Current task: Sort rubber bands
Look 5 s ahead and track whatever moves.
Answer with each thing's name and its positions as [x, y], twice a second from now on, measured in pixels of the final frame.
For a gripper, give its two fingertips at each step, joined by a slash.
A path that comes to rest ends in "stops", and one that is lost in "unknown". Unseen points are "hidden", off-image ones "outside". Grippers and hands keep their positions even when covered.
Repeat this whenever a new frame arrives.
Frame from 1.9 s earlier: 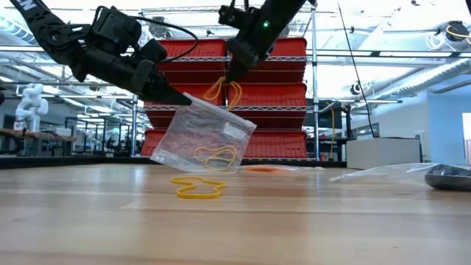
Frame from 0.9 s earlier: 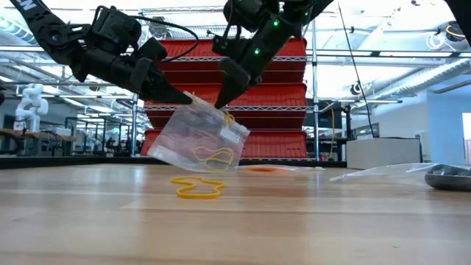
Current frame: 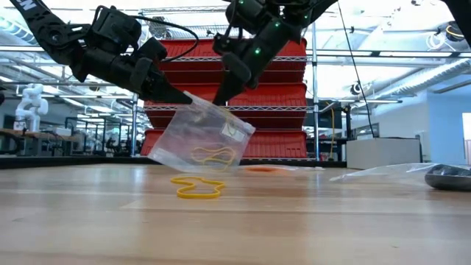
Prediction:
yellow rubber band: [214, 158] [193, 158] [217, 158] [216, 158] [215, 158] [215, 158] [218, 156] stops
yellow rubber band: [221, 120] [214, 120] [216, 111] [214, 110] [220, 121] [224, 119] [230, 118] [236, 117] [240, 129] [240, 130] [238, 127]
robot's right gripper: [213, 104]/[213, 104] [211, 105]/[211, 105] [216, 96]/[216, 96] [216, 98]/[216, 98] [213, 111]/[213, 111] [218, 115]/[218, 115] [222, 124]/[223, 125] [221, 97]/[224, 101] [242, 75]/[242, 75] [256, 124]/[263, 129] [251, 124]/[259, 128]

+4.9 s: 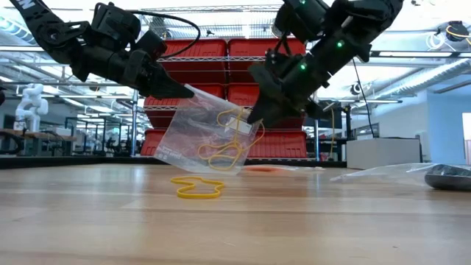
yellow rubber band: [240, 130] [231, 113] [230, 101] [228, 86] [225, 73] [224, 70] [221, 67] [222, 68] [225, 92] [225, 107] [223, 117]
robot's right gripper: [249, 120]/[260, 125] [242, 105]/[242, 105] [236, 68]/[236, 68] [231, 53]/[231, 53] [229, 42]/[229, 42] [229, 40]/[229, 40] [228, 37]/[228, 37] [228, 40]/[228, 40] [224, 64]/[224, 64] [221, 95]/[221, 95] [212, 105]/[212, 105]

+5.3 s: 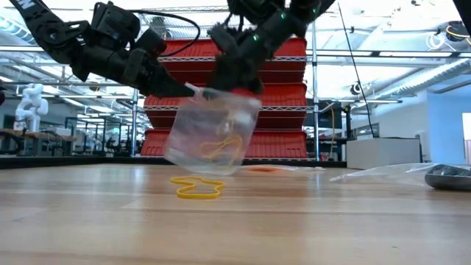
clear zip bag: [211, 132] [210, 132] [210, 132] [217, 123] [220, 120] [222, 120] [224, 119] [224, 118] stops
yellow rubber band: [222, 150] [225, 154] [225, 154] [230, 144] [233, 141] [234, 141] [235, 141] [236, 139] [236, 137] stops
yellow rubber band: [222, 124] [217, 123] [218, 124] [223, 111] [225, 116] [226, 125] [227, 135] hidden hidden hidden [230, 130]
yellow rubber band: [198, 188] [198, 188] [198, 188] [198, 188] [198, 188] [198, 188] [198, 188] [195, 188] [192, 188] [195, 186] [209, 180]
robot's left gripper: [194, 95]/[193, 95] [194, 95]/[194, 94] [194, 95]/[194, 95] [195, 88]/[195, 88] [198, 80]/[198, 80] [200, 71]/[200, 71] [201, 82]/[201, 82] [202, 81]/[202, 81] [203, 74]/[203, 74] stops
robot's right gripper: [204, 97]/[207, 99] [227, 67]/[232, 74] [271, 103]/[276, 108] [271, 108]/[278, 118] [245, 96]/[246, 96] [229, 80]/[229, 80] [246, 90]/[248, 93] [269, 71]/[270, 79] [242, 147]/[242, 147] [161, 181]/[161, 181] [179, 171]/[179, 171]

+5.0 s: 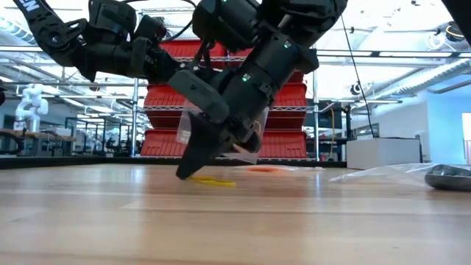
yellow rubber band: [238, 136] [238, 138] hidden hidden hidden hidden [238, 136] [237, 141] [235, 146] stops
yellow rubber band: [230, 130] [230, 132] hidden [228, 132] hidden hidden [230, 130] [228, 135] [227, 141] stops
yellow rubber band: [209, 180] [198, 180] [198, 180] [196, 180] [194, 180] [198, 180] [208, 147] [223, 100] [235, 62] [232, 59] [230, 58]
robot's left gripper: [203, 76]/[203, 76] [202, 79]/[202, 79] [201, 78]/[201, 78] [201, 79]/[201, 79] [201, 80]/[201, 80] [201, 81]/[201, 81] [202, 77]/[202, 77] [200, 84]/[200, 84] stops
robot's right gripper: [179, 171]/[179, 171] [196, 153]/[206, 158] [195, 170]/[225, 176] [180, 192]/[207, 196] [193, 208]/[208, 206] [201, 193]/[201, 193] [206, 123]/[206, 123] [229, 54]/[229, 54] [225, 36]/[225, 36] [225, 33]/[225, 33] [223, 31]/[223, 31]

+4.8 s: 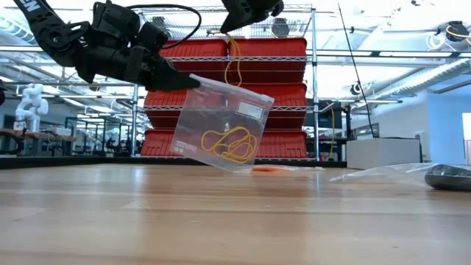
yellow rubber band: [227, 141] [227, 141] [227, 142] [227, 142] [227, 142] [226, 142] [226, 144] [227, 148] stops
yellow rubber band: [230, 58] [230, 57] [229, 57] [229, 57] [229, 58] [229, 74] [229, 110] [233, 119] [230, 119] [228, 120] [228, 123]
robot's right gripper: [224, 30]/[224, 30] [223, 29]/[223, 29] [221, 23]/[221, 23] [220, 26]/[220, 26] [221, 28]/[221, 28] [222, 38]/[222, 38] [221, 84]/[221, 84] [226, 97]/[227, 97] [217, 92]/[224, 94] [215, 85]/[223, 87] [225, 70]/[230, 75]

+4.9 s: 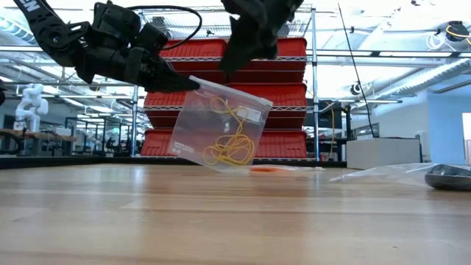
clear zip bag: [219, 127] [206, 134] [189, 138] [171, 115] [160, 156] [162, 165] [161, 170] [156, 170] [204, 159] [225, 133] [229, 130]
yellow rubber band: [232, 152] [220, 158] [205, 159] [172, 138] [157, 164] [160, 169] [160, 172] [155, 172] [186, 165] [201, 147] [204, 147]
yellow rubber band: [227, 150] [216, 156] [202, 155] [168, 134] [153, 163] [156, 168] [156, 172] [152, 172] [185, 164] [201, 143] [204, 143]
yellow rubber band: [230, 121] [217, 131] [196, 138] [182, 113] [168, 157] [176, 165] [179, 170] [175, 170] [206, 157] [220, 125] [223, 126]
robot's left gripper: [199, 88]/[199, 88] [197, 100]/[197, 100] [185, 107]/[185, 107] [176, 75]/[176, 75] [169, 140]/[169, 140] [205, 137]/[199, 134] [201, 109]/[194, 99] [193, 95]/[189, 86] [186, 108]/[185, 100] [199, 100]/[194, 92] [202, 100]/[198, 92]
robot's right gripper: [219, 65]/[225, 70] [233, 70]/[233, 71] [254, 134]/[254, 134] [253, 132]/[253, 132] [267, 138]/[267, 138] [278, 138]/[279, 139] [233, 145]/[245, 152] [196, 167]/[210, 175] [221, 144]/[221, 144] [229, 95]/[229, 95] [231, 90]/[231, 90]

